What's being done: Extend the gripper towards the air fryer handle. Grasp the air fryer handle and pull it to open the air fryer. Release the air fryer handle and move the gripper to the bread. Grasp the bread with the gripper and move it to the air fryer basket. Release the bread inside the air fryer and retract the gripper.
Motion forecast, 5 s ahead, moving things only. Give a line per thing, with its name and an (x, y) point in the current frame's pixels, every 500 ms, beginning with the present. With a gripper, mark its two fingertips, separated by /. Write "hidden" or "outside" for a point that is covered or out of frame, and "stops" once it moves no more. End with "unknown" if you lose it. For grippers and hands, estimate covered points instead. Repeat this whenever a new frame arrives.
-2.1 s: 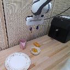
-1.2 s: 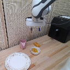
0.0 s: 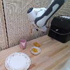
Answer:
black air fryer basket: (59, 34) (59, 34) (59, 34) (59, 34) (59, 34) (59, 34) (59, 34) (59, 34) (59, 34) (58, 34) (57, 34)
gripper: (43, 32)/(38, 30) (46, 29)/(41, 27) (48, 30)/(44, 28) (50, 30)/(46, 28) (54, 30)/(50, 28) (58, 31)/(53, 30) (60, 33)/(55, 31) (60, 33)/(56, 32) (58, 33)/(56, 32) (58, 34)/(55, 33) (56, 34)/(54, 34)

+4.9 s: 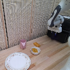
black air fryer basket: (58, 34) (56, 34) (55, 35) (54, 36) (54, 37) stops
gripper: (56, 34)/(54, 34) (54, 35)/(51, 34) (51, 35)/(49, 34) (49, 38)/(47, 37) (49, 39)/(46, 38) (48, 35)/(44, 33) (48, 33)/(42, 32) (45, 34)/(39, 33) (41, 36)/(35, 37) (41, 38)/(35, 40) (41, 41)/(36, 42)

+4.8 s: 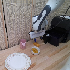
golden bread piece: (37, 45) (37, 45) (37, 45) (36, 42) (35, 37) (36, 30) (37, 27) (41, 25) (45, 27) (49, 29) (53, 31)
gripper: (42, 39)/(36, 41) (40, 43)/(35, 45) (39, 44)/(35, 45) (37, 43)/(35, 44) (36, 36)/(32, 37) (38, 29)/(34, 30) (39, 26)/(35, 27) (44, 24)/(40, 24) (50, 23)/(46, 23) (54, 25)/(50, 25) (56, 30)/(53, 30)

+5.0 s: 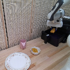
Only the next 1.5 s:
gripper: (56, 30)/(53, 30) (56, 34)/(53, 34) (56, 36)/(53, 35) (58, 32)/(52, 32)

